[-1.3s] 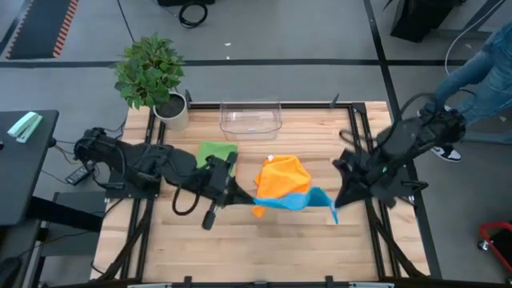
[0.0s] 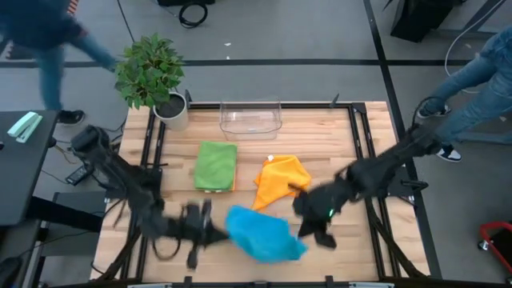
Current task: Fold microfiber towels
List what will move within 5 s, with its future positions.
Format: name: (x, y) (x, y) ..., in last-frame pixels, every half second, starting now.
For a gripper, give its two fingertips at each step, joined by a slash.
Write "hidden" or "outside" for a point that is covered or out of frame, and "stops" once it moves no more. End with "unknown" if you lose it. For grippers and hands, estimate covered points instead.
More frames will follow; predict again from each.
blue microfiber towel: (263, 236) (261, 242) (258, 248) (256, 254) (257, 253) (257, 250) (255, 249) (257, 246) (256, 246) (246, 240) (237, 234)
robot's left gripper: (231, 244)/(231, 244) (228, 172)/(228, 172) (222, 266)/(222, 266) outside (222, 256)/(222, 256) (223, 238)/(223, 238) (214, 236)/(214, 236) (220, 229)/(221, 231) (207, 224)/(214, 234) (229, 252)/(230, 256) (220, 245)/(221, 245)
robot's right gripper: (299, 243)/(299, 243) (301, 172)/(301, 172) (298, 271)/(298, 271) outside (289, 243)/(289, 243) (285, 228)/(285, 228) (282, 221)/(282, 221) (283, 219)/(283, 219) (282, 218)/(285, 210) (282, 223)/(282, 222) (285, 220)/(285, 219)

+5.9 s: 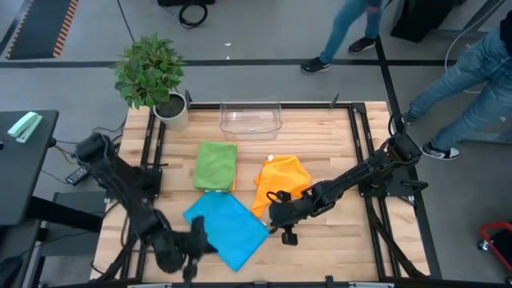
blue microfiber towel: (226, 228) (226, 228) (226, 228) (226, 228) (226, 228) (226, 228) (226, 228) (226, 228) (233, 232) (240, 243) (239, 249)
robot's left gripper: (218, 247)/(218, 248) (239, 267)/(236, 274) (236, 266)/(230, 276) (235, 264)/(231, 273) (232, 267)/(228, 275) (232, 266)/(232, 267) (232, 266)/(232, 267) (232, 268)/(232, 268) (235, 270)/(235, 270) (232, 278)/(232, 278) (212, 251)/(212, 251)
robot's right gripper: (272, 225)/(272, 225) (271, 225)/(271, 225) (271, 226)/(271, 226) (271, 225)/(271, 225) (271, 229)/(271, 228) (270, 241)/(266, 232) (268, 241)/(264, 232) (265, 237)/(263, 231) (270, 234)/(270, 233) (268, 253)/(268, 253) (257, 235)/(257, 234)

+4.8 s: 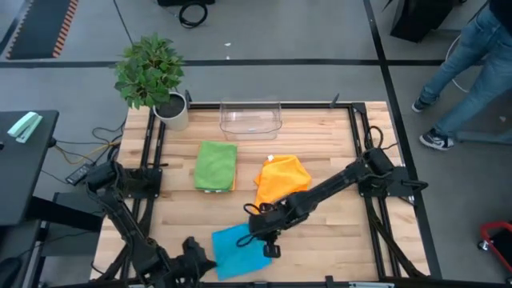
blue microfiber towel: (241, 250) (239, 247) (239, 244) (240, 240) (241, 239) (240, 238) (239, 237) (238, 237) (236, 237) stops
robot's left gripper: (218, 265)/(218, 265) (216, 241)/(216, 241) (213, 237)/(213, 237) (212, 233)/(214, 236) (219, 232)/(222, 243) (223, 231)/(224, 231) (221, 228)/(221, 228) (222, 227)/(222, 227) (223, 228)/(223, 229) (217, 257)/(217, 257) (213, 259)/(213, 259)
robot's right gripper: (260, 241)/(260, 241) (254, 227)/(254, 227) (255, 223)/(255, 223) (256, 218)/(256, 218) (256, 218)/(256, 218) (255, 217)/(255, 217) (252, 214)/(254, 209) (251, 238)/(251, 237) (250, 237)/(250, 237) (247, 234)/(248, 234) (247, 233)/(247, 233)

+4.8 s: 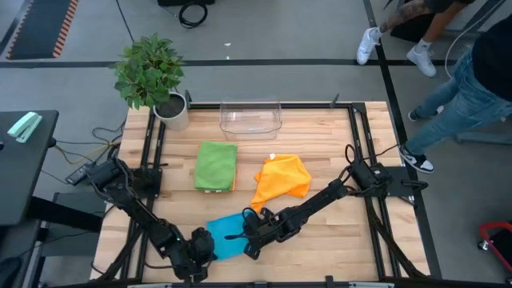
blue microfiber towel: (234, 235) (234, 234) (234, 234) (234, 234) (233, 237) (232, 236) (241, 233) (253, 189) (240, 166) (232, 166) (227, 166)
robot's left gripper: (215, 257)/(215, 258) (212, 263)/(212, 264) (218, 258)/(212, 269) (219, 249)/(210, 263) (217, 250)/(213, 257) (218, 253)/(217, 254) (227, 251)/(226, 251) (244, 206)/(245, 207) (242, 181)/(242, 181) (235, 176)/(236, 176) (228, 174)/(229, 174)
robot's right gripper: (247, 234)/(247, 234) (248, 237)/(248, 236) (257, 257)/(254, 246) (257, 252)/(254, 241) (259, 252)/(256, 241) (256, 243)/(255, 242) (254, 219)/(254, 218) (255, 164)/(255, 164) (245, 146)/(245, 146) (228, 147)/(228, 147) (218, 148)/(218, 148)

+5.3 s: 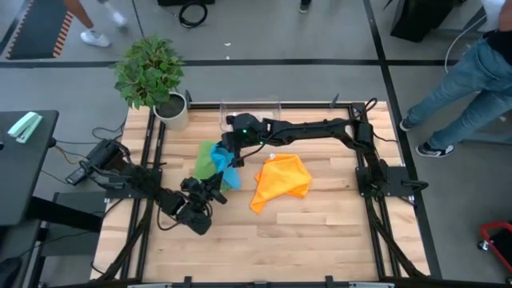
blue microfiber towel: (225, 166) (222, 166) (221, 165) (220, 165) (218, 164) (217, 165) stops
robot's left gripper: (223, 171)/(223, 171) (220, 176)/(221, 176) (215, 172)/(215, 172) (213, 170)/(214, 170) (212, 171)/(212, 171) (212, 173)/(213, 173) (208, 171)/(215, 175) (208, 169)/(216, 175) (210, 179)/(211, 179) (205, 183)/(205, 183) (201, 176)/(201, 176)
robot's right gripper: (217, 147)/(217, 147) (208, 146)/(208, 146) (209, 144)/(208, 144) (211, 138)/(211, 129) (227, 162)/(227, 161) (214, 165)/(214, 165) (215, 165)/(215, 165) (217, 165)/(217, 165) (221, 149)/(221, 149) (223, 145)/(223, 145) (225, 145)/(225, 145)

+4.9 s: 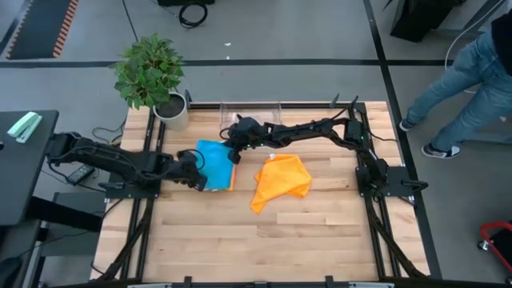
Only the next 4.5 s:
orange microfiber towel: (280, 179) (280, 179) (280, 179) (280, 179) (280, 179) (280, 179) (278, 180) (271, 200) (270, 204) (270, 204)
robot's left gripper: (201, 177)/(201, 177) (204, 177)/(205, 177) (203, 162)/(203, 163) (233, 169)/(234, 169) (236, 186)/(234, 197) (234, 190)/(233, 201) (232, 201)/(231, 209) (244, 201)/(241, 210) (246, 205)/(243, 216) (251, 224)/(249, 233)
robot's right gripper: (224, 144)/(224, 144) (225, 135)/(225, 135) (233, 183)/(233, 183) (280, 178)/(281, 177) (255, 221)/(257, 211) (255, 216)/(257, 207) (259, 202)/(260, 202) (281, 174)/(281, 174) (284, 178)/(284, 178) (286, 179)/(286, 179)

